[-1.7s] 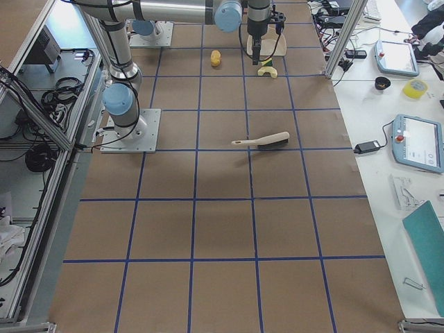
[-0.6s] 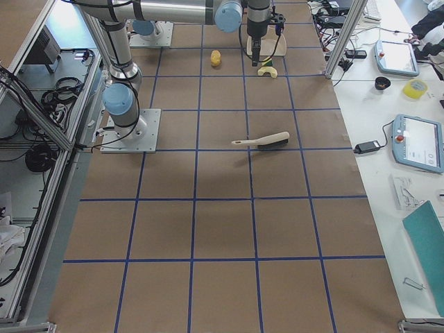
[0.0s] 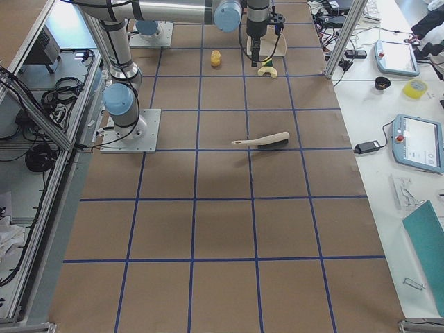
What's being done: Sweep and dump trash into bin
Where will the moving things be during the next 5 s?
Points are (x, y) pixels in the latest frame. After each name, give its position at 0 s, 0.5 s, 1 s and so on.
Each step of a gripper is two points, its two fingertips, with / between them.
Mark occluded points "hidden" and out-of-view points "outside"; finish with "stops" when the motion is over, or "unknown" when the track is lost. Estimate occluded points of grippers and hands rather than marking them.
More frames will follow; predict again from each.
beige hand brush: (266, 142) (266, 142) (266, 142) (266, 142) (266, 142) (266, 142) (266, 142) (266, 141) (266, 140) (266, 132) (266, 112)
robot's left gripper: outside outside (258, 9)/(273, 10) (260, 14)/(274, 15) (261, 17)/(275, 18) (261, 19)/(274, 19) (266, 20)/(271, 20) (270, 20)/(275, 20) (269, 23)/(274, 23) stops
robot's right gripper: (255, 52)/(254, 66) (256, 58)/(257, 72) (254, 90)/(259, 106) (244, 120)/(251, 136) (240, 133)/(248, 148) (239, 136)/(246, 151) (238, 137)/(244, 151) (238, 140)/(243, 150) (239, 145)/(241, 149) (241, 138)/(243, 142) (242, 110)/(243, 114)

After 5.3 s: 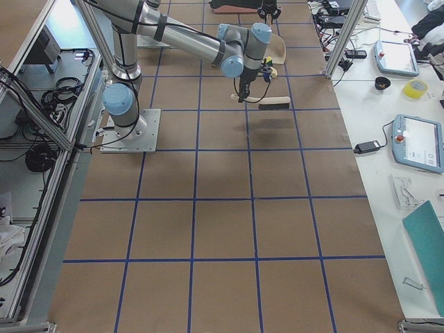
beige hand brush: (266, 102) (264, 89) (261, 76) (262, 66) (263, 58) (266, 65) (269, 72) (265, 64) (260, 54) (260, 47) (262, 42)
pale curved peel piece: (268, 71) (268, 71) (268, 71) (267, 71) (266, 71) (266, 70) (266, 69) (264, 63) (262, 57) (259, 53) (255, 49)
yellow-green sponge: (267, 62) (267, 62) (267, 62) (267, 60) (267, 59) (267, 58) (267, 57) (268, 55) (269, 53) (268, 51) (266, 48)
robot's right gripper: (239, 96)/(239, 100) (235, 78)/(235, 82) (236, 70)/(236, 74) (239, 66)/(239, 70) (238, 52)/(239, 56) (241, 49)/(241, 53) (245, 66)/(245, 69) (243, 64)/(242, 68) (236, 51)/(237, 55) (239, 45)/(239, 49) (239, 39)/(240, 43)

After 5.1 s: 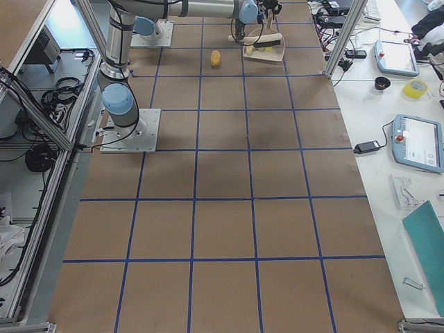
beige hand brush: (262, 40) (242, 50) (223, 59) (222, 57) (222, 55) (222, 53) (221, 53) (220, 53) (219, 53) (211, 53) (203, 53)
beige dustpan: (264, 44) (253, 40) (242, 36) (236, 38) (231, 40) (225, 42) stops
orange-yellow bread roll: (216, 58) (216, 58) (216, 58) (217, 56) (218, 53) (219, 51) (214, 53) (208, 55) (203, 58) stops
pale curved peel piece: (255, 49) (243, 44) (232, 39) (227, 41) (222, 42) (217, 44) stops
yellow-green sponge: (266, 47) (255, 43) (244, 38) (238, 40) (233, 41) (228, 43) stops
robot's left gripper: (269, 19)/(274, 20) (263, 15)/(268, 15) (247, 14)/(252, 15) (234, 16)/(239, 17) (232, 19)/(237, 20) stops
robot's right gripper: (236, 39)/(237, 43) (213, 45)/(213, 48) (196, 46)/(194, 49) (194, 47)/(192, 50) (197, 46)/(195, 48) (202, 40)/(201, 44) (210, 33)/(209, 36) (211, 38)/(210, 41) (201, 37)/(198, 39) (191, 35)/(188, 36) (185, 33)/(181, 33)

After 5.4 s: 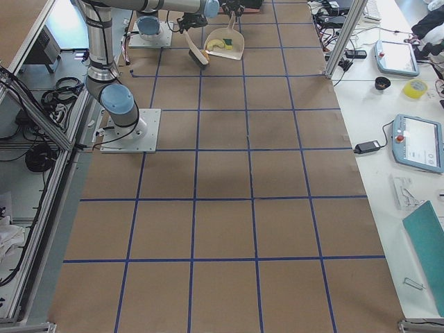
beige hand brush: (196, 53) (204, 52) (212, 50) (220, 49) (237, 60) (257, 82) (265, 104) (274, 126) (278, 137) (276, 139) (274, 140)
beige dustpan: (225, 41) (226, 41) (226, 41) (227, 42) (229, 36) (232, 23) hidden hidden hidden hidden hidden
orange-yellow bread roll: (203, 57) (211, 53) (218, 48) (225, 44) (230, 44) hidden hidden hidden hidden hidden hidden
pale curved peel piece: (216, 44) (218, 43) (220, 42) (223, 41) (224, 38) hidden hidden hidden hidden hidden hidden
yellow-green sponge: (228, 44) (230, 43) (233, 42) (235, 42) (237, 40) hidden hidden hidden hidden hidden hidden
robot's left gripper: (232, 21)/(237, 22) (233, 21)/(238, 22) (233, 21)/(238, 22) (233, 21)/(238, 22) (236, 18)/(241, 19) (244, 6)/(250, 7) outside outside outside outside outside
robot's right gripper: (185, 33)/(181, 34) (189, 31)/(186, 34) (193, 32)/(191, 35) (198, 38)/(196, 41) (213, 49)/(212, 52) (237, 78)/(236, 81) (251, 112)/(250, 116) (250, 130)/(251, 134) (249, 135)/(249, 139) (250, 135)/(250, 139) (251, 132)/(252, 142)

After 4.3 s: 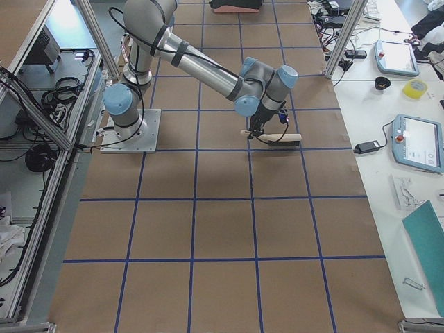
robot's right gripper: (249, 135)/(249, 139) (250, 133)/(251, 142) (252, 131)/(254, 142) (260, 118)/(262, 131) (253, 92)/(255, 106) (251, 69)/(254, 82) (248, 59)/(251, 72) (247, 59)/(251, 72) (246, 61)/(249, 74) (243, 62)/(245, 76) (243, 62)/(245, 76)

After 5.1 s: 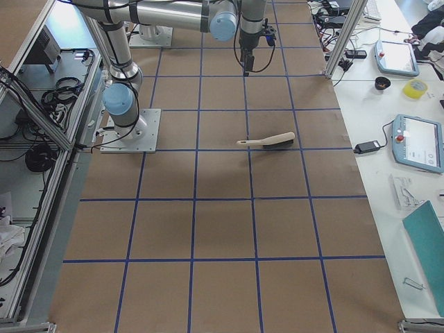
beige dustpan: hidden hidden hidden hidden (259, 6) (264, 14) (269, 23) (270, 31) (269, 37) stops
robot's left gripper: outside outside outside outside outside outside (267, 7)/(273, 6) (267, 16)/(272, 16) (265, 19)/(270, 19) stops

